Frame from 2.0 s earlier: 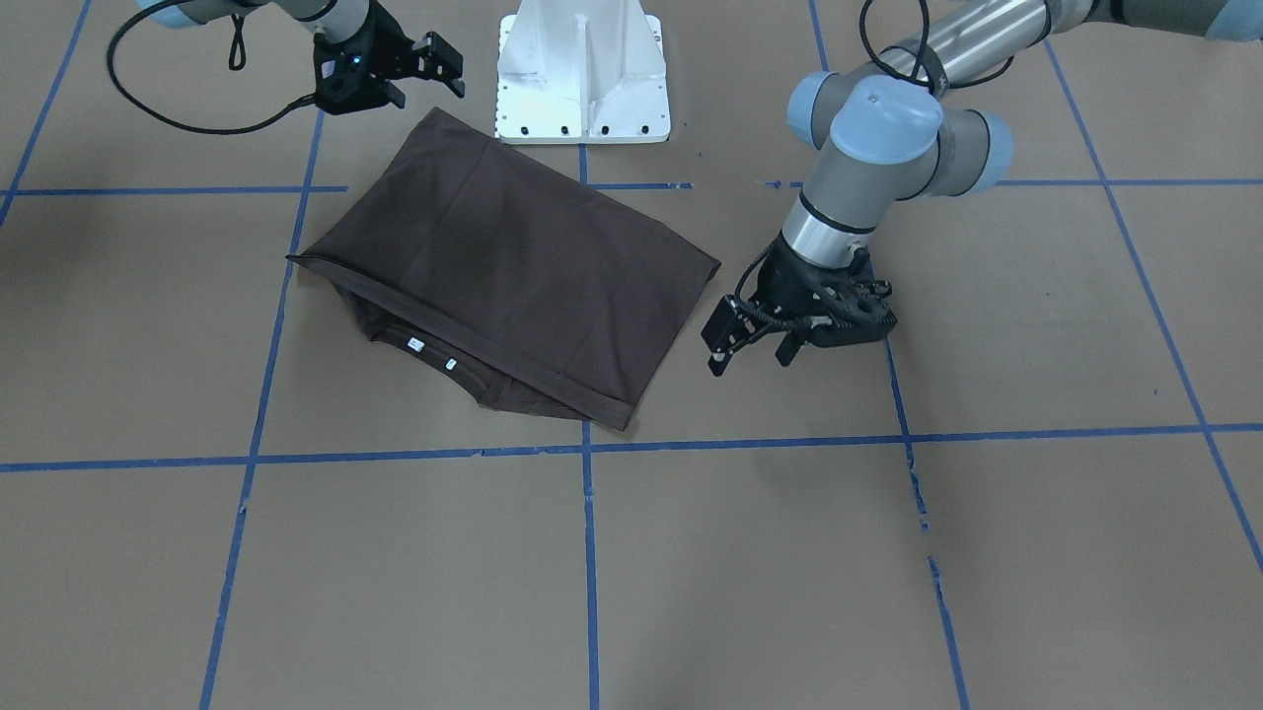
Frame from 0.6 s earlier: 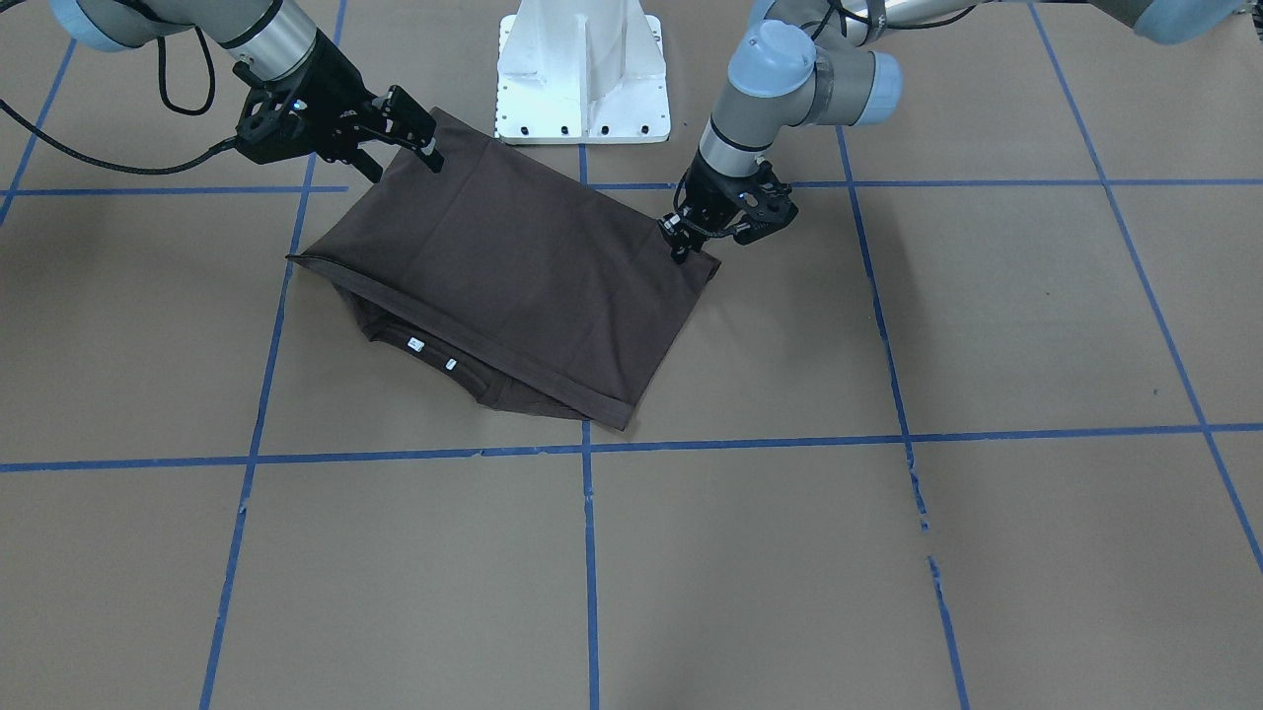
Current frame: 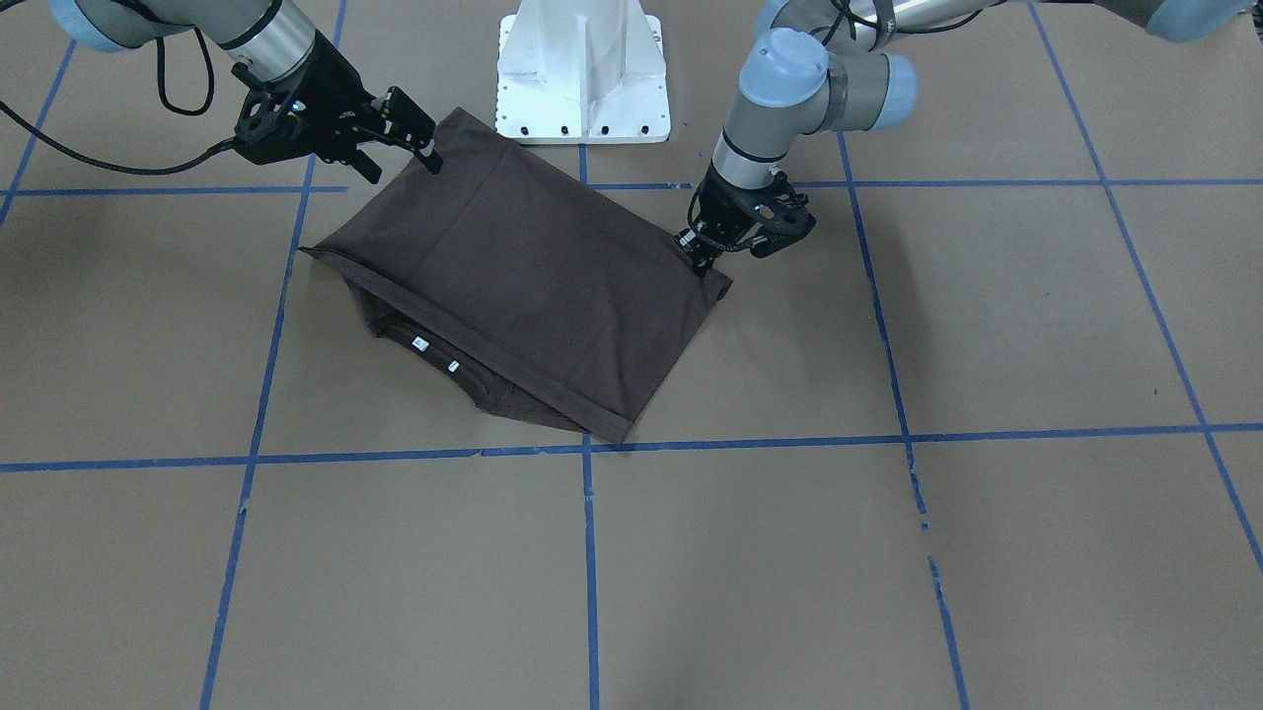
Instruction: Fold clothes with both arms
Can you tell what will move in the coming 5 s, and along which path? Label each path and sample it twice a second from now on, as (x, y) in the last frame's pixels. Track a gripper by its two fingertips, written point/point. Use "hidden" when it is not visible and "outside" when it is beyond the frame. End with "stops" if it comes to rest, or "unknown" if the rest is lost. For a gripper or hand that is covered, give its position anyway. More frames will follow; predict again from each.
dark brown shirt: (525, 278) (545, 318) (566, 357) (586, 397) stops
robot's left gripper: (702, 278)/(702, 278) (733, 356)/(733, 356) (729, 460)/(729, 461) (711, 532)/(708, 533) (774, 547)/(714, 568) (807, 503)/(743, 518) (818, 446)/(754, 454) stops
robot's right gripper: (437, 172)/(381, 181) (433, 179)/(376, 187) (430, 186)/(374, 192) (429, 193)/(373, 199) (429, 202)/(373, 206) (446, 227)/(388, 228) (504, 240)/(440, 239) (505, 252)/(441, 252) (486, 255)/(422, 255) (467, 261)/(402, 259) (442, 271)/(375, 268)

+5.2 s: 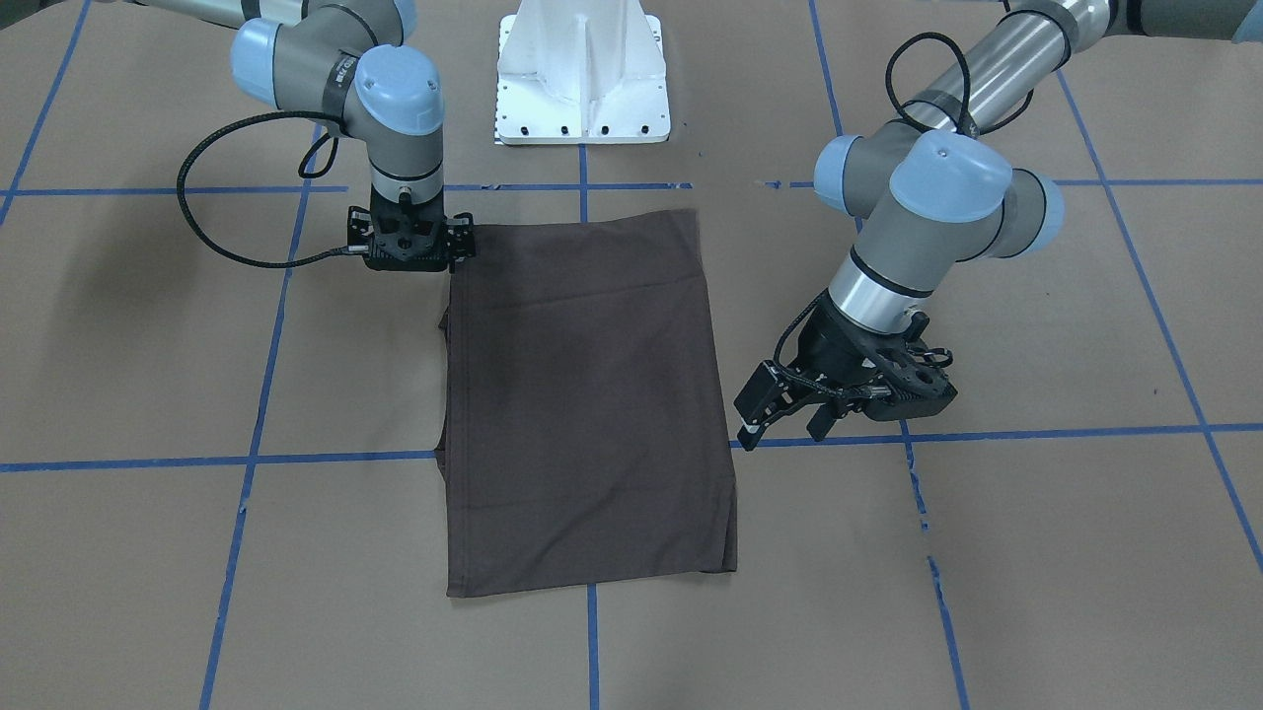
robot's left gripper: (810, 437)/(746, 445) (791, 337)/(742, 351) (729, 229)/(691, 245) (701, 223)/(666, 239) (697, 222)/(663, 237) (699, 222)/(665, 238) (695, 218)/(661, 233) (680, 217)/(661, 225) (678, 219)/(666, 224) stops
robot's right gripper: (447, 269)/(381, 267) (474, 243)/(404, 247) (484, 231)/(412, 239) stops

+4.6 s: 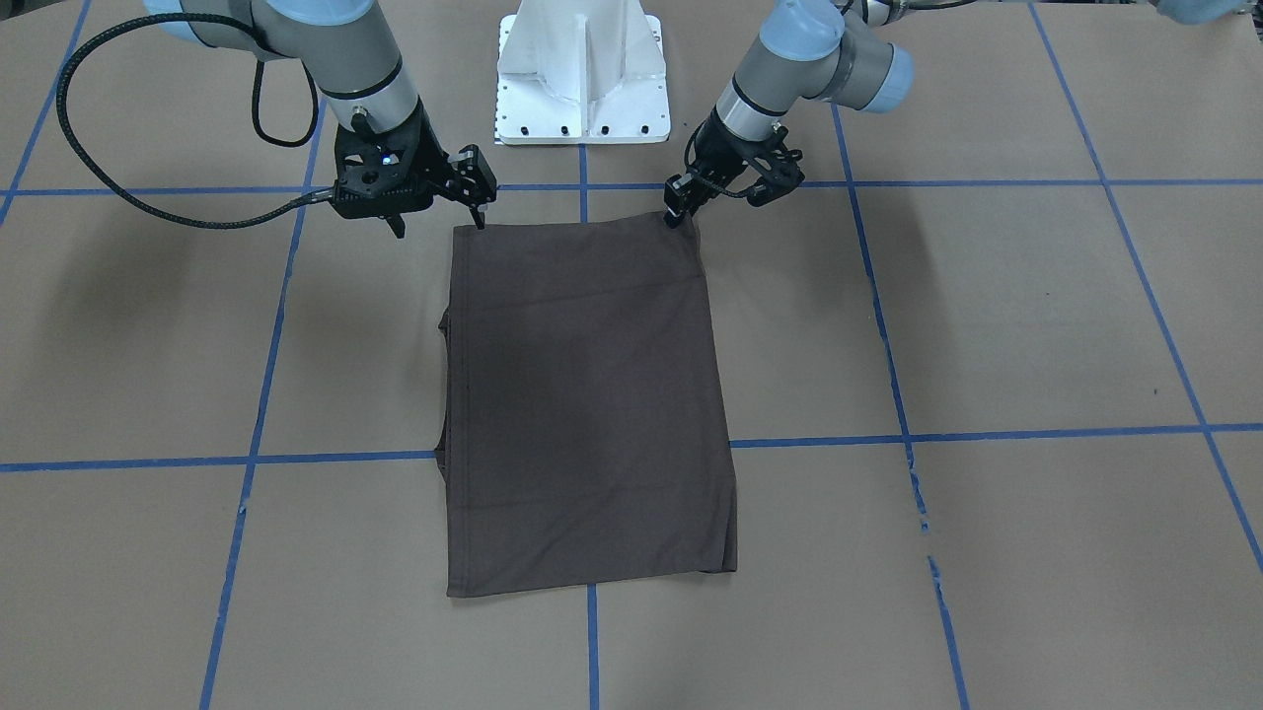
robot's right gripper: (477, 226)/(404, 234) (476, 226)/(404, 234) (490, 218)/(421, 217) (521, 211)/(462, 197) (515, 235)/(460, 215) (507, 247)/(454, 225) (503, 248)/(450, 225) (501, 247)/(448, 224) (498, 248)/(451, 227) stops

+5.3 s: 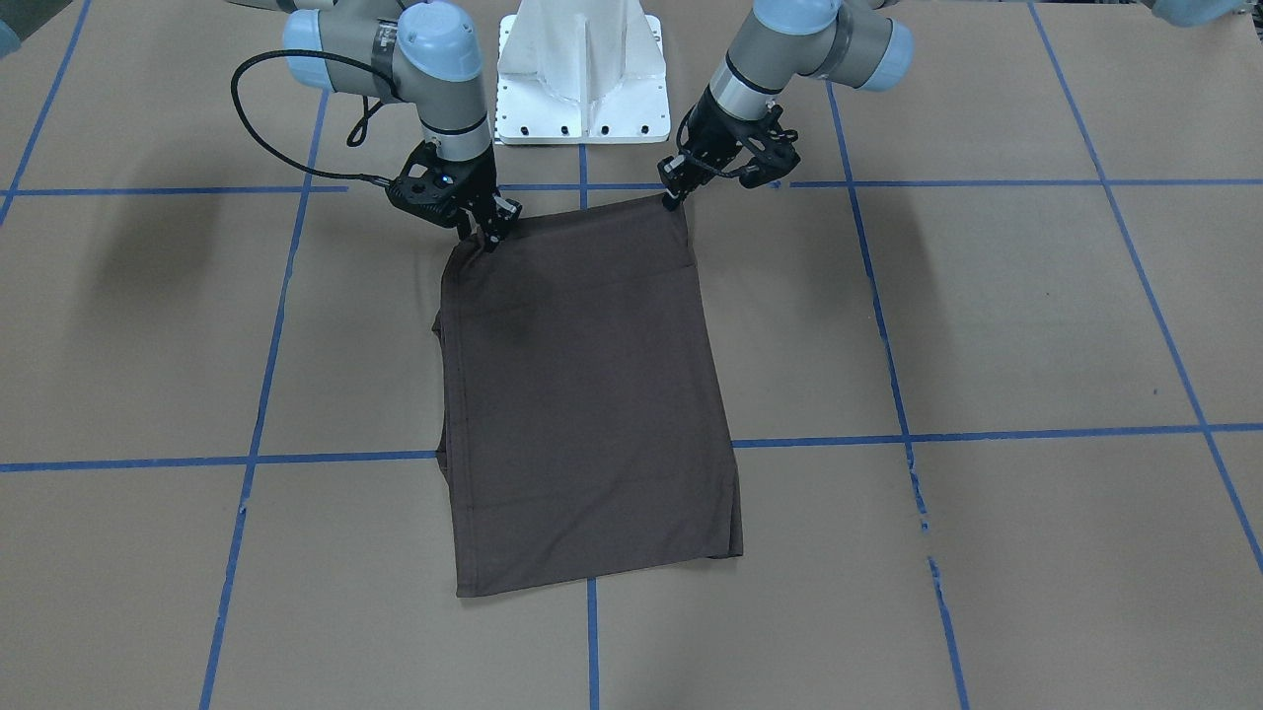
dark brown shirt: (586, 396) (584, 393) (584, 383) (589, 360) (594, 337) (599, 330) (606, 371) (606, 377) stops
robot's left gripper: (668, 209)/(667, 209) (668, 209)/(667, 210) (667, 201)/(665, 201) (653, 139)/(651, 139) (652, 111)/(650, 111) (668, 194)/(667, 195) (708, 291)/(707, 292) (719, 324)/(717, 325) (797, 457)/(765, 477) (839, 469)/(783, 497) (1027, 458)/(957, 469)
robot's right gripper: (490, 249)/(465, 239) (485, 245)/(481, 243) (493, 238)/(489, 236) (502, 180)/(497, 179) (500, 171)/(495, 169) (512, 258)/(508, 257) (523, 365)/(519, 363) (542, 396)/(537, 394) (531, 485)/(501, 471) (506, 519)/(436, 490) (268, 525)/(186, 511)

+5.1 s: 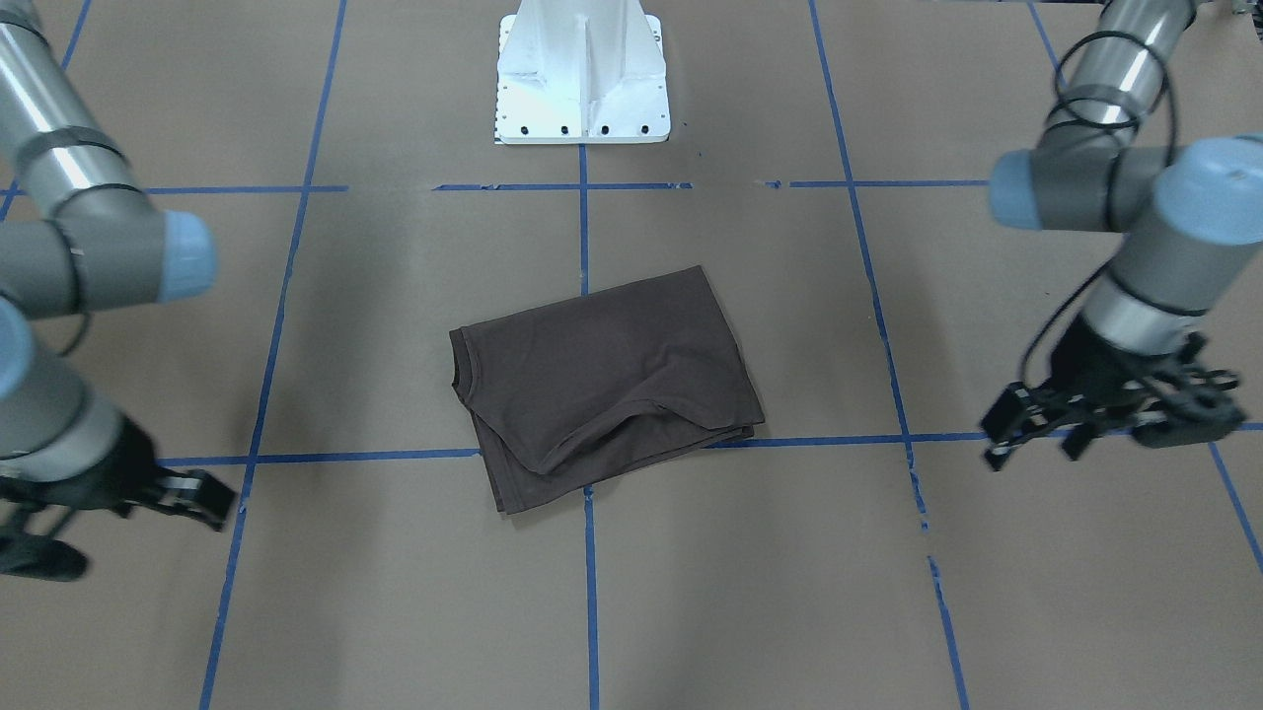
robot's left gripper: (1064, 455)/(992, 463) outside outside outside outside outside outside outside outside outside outside
robot's right gripper: (226, 520)/(141, 509) outside outside outside outside outside outside outside stops

